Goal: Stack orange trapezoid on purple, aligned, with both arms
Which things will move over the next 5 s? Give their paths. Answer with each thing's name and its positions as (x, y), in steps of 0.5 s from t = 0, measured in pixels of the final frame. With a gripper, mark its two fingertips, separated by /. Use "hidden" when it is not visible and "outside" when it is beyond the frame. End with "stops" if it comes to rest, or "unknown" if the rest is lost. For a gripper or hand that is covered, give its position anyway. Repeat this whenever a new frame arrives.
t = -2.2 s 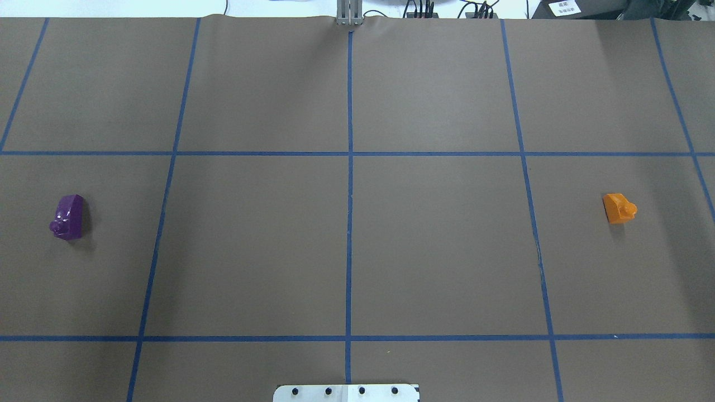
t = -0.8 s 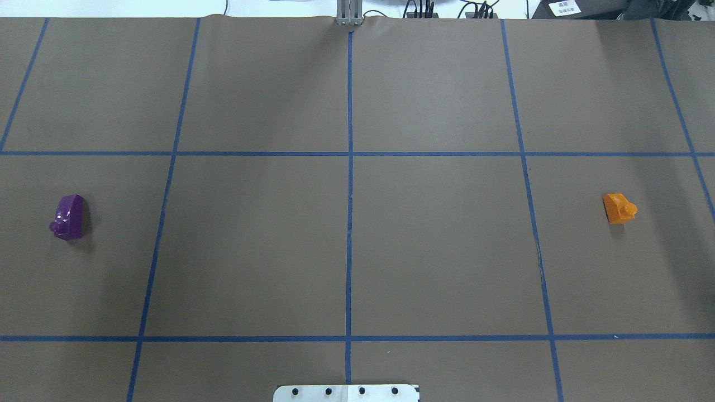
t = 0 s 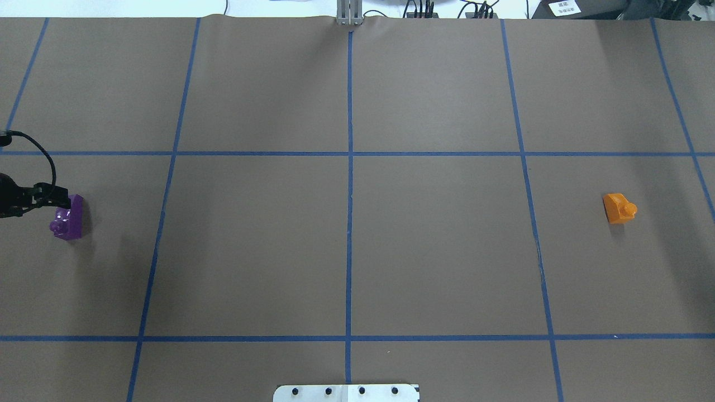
purple trapezoid block: (68, 217) (69, 217) (72, 218) (103, 204) (215, 178) (314, 171) (349, 174) (350, 178) (352, 182) stops
robot's left gripper: (24, 210)/(69, 204) (46, 228)/(87, 223) (66, 232)/(82, 230) (99, 217)/(115, 216) (212, 187)/(227, 189) (317, 180)/(332, 184) (342, 183)/(356, 188) (344, 190)/(359, 195) (332, 167)/(369, 177) (307, 127)/(350, 135) (287, 109)/(332, 118)
robot's right gripper: outside outside outside outside outside outside outside outside outside (697, 167)/outside (616, 204)/(656, 203)

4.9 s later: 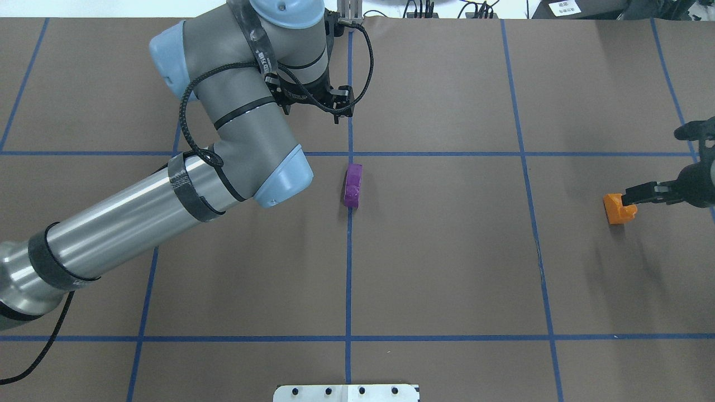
orange trapezoid block: (619, 208) (618, 208) (616, 208) (607, 199) (574, 171) (499, 136) (416, 150) (367, 170) (357, 172) (352, 172) (352, 175)
robot's left gripper: (290, 110)/(335, 118) (275, 108)/(321, 118) (272, 108)/(318, 118) (268, 110)/(314, 120) (232, 106)/(278, 118) (148, 100)/(193, 117) (72, 106)/(118, 125) (39, 118)/(86, 137) stops
robot's right gripper: (626, 200)/(667, 199) (601, 214)/(641, 212) (601, 216)/(633, 214) (604, 214)/(618, 213) (567, 179)/(582, 179) (489, 138)/(505, 139) (398, 155)/(415, 158) (356, 179)/(372, 181) (348, 179)/(364, 181) (344, 179)/(360, 181) (346, 184)/(361, 186)

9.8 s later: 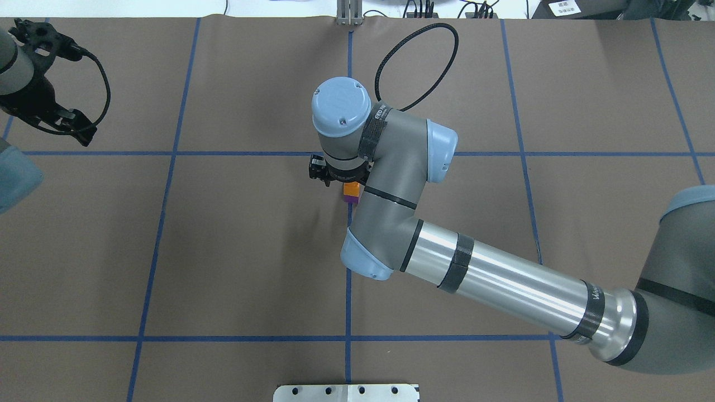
robot's left gripper: (40, 123)/(87, 141) (38, 118)/(84, 137) outside/(6, 127) outside outside outside outside outside outside outside outside
robot's right gripper: (330, 183)/(371, 189) (346, 141)/(389, 148) (472, 100)/(518, 102) (633, 101)/(680, 98) outside outside outside outside outside stops

